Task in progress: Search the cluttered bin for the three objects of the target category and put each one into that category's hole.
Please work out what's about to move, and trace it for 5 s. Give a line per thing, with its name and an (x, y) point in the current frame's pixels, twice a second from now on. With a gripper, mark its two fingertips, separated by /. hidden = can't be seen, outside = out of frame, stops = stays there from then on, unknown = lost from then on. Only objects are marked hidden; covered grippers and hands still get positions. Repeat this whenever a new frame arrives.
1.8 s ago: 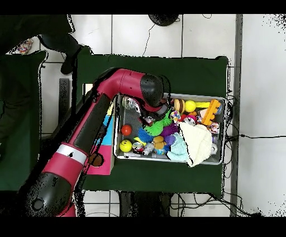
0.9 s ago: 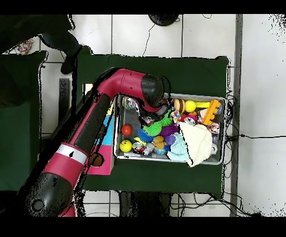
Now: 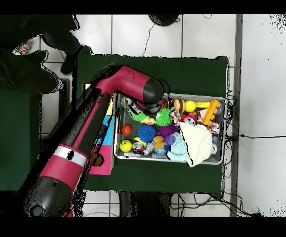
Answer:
green spiky ball: (138, 113) (137, 113) (135, 123) stops
gripper: (138, 106)/(138, 106) (138, 106)/(138, 106) (137, 108)/(143, 103) (139, 109)/(146, 103) (147, 113)/(153, 107) (151, 115)/(156, 109) (154, 119)/(160, 113) (157, 124)/(162, 118) (157, 124)/(163, 118) (157, 124)/(163, 118) (159, 122)/(161, 120)

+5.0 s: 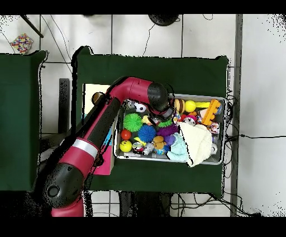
gripper: (158, 124)/(162, 119) (160, 121)/(160, 121) (160, 120)/(160, 120) (159, 118)/(159, 118) (154, 122)/(154, 122) (153, 122)/(153, 122) (154, 122)/(154, 122) (153, 127)/(153, 127) (152, 132)/(152, 132) (160, 118)/(160, 118) (164, 112)/(164, 112)

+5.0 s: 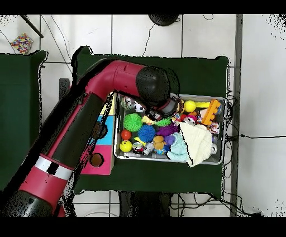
gripper: (164, 113)/(164, 113) (163, 109)/(163, 109) (166, 88)/(166, 88) (163, 92)/(170, 85) (161, 95)/(168, 88) (164, 98)/(170, 92) (165, 101)/(171, 95) (158, 105)/(165, 99) (153, 116)/(159, 110) (153, 121)/(159, 116) (154, 119)/(160, 113)

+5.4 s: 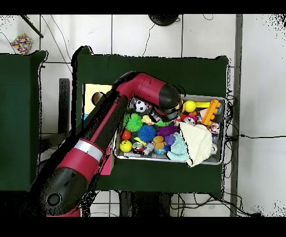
gripper: (155, 119)/(161, 113) (156, 121)/(162, 115) (157, 124)/(163, 118) (158, 119)/(164, 114) (161, 110)/(167, 105) (163, 112)/(169, 107) (163, 113)/(169, 108) (162, 116)/(168, 110) (159, 119)/(165, 114) (159, 120)/(165, 115) (159, 122)/(165, 117)

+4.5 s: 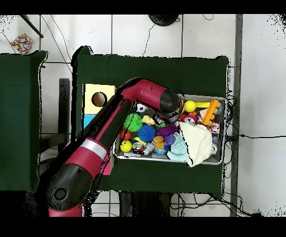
gripper: (159, 121)/(165, 116) (159, 123)/(165, 117) (161, 121)/(163, 118) (162, 118)/(162, 118) (162, 118)/(162, 118) (162, 117)/(162, 117) (161, 115)/(161, 115) (151, 108)/(151, 108) (147, 104)/(147, 104) (148, 107)/(148, 107) (148, 107)/(149, 107)

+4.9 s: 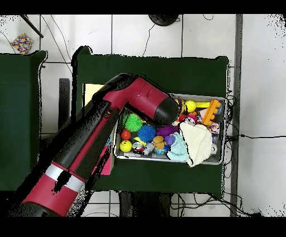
gripper: (149, 107)/(149, 107) (145, 110)/(152, 104) (145, 109)/(153, 104) (156, 113)/(164, 108) (166, 117)/(173, 111) (178, 121)/(185, 115) (186, 126)/(193, 120) (183, 132)/(190, 127) (181, 136)/(188, 131) (182, 137)/(189, 131) (186, 137)/(192, 132)

